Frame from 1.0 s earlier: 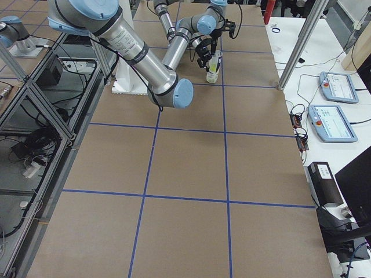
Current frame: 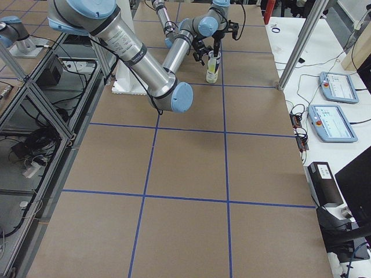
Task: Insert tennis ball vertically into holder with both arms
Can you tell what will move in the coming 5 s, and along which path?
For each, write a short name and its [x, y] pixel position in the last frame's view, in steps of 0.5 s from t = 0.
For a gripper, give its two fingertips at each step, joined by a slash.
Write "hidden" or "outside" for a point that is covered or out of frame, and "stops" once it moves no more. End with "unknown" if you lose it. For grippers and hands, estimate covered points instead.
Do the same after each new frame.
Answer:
robot's left gripper: [213, 61]/[204, 66] [206, 53]/[196, 57] [215, 32]/[208, 38] [222, 20]/[217, 27] [228, 4]/[225, 11] outside outside outside outside stops
robot's right gripper: [217, 46]/[216, 57] [221, 53]/[220, 64] [226, 73]/[226, 85] [230, 97]/[233, 110] [233, 133]/[239, 148] [223, 161]/[228, 179] [222, 169]/[226, 188] [215, 173]/[218, 193] stops

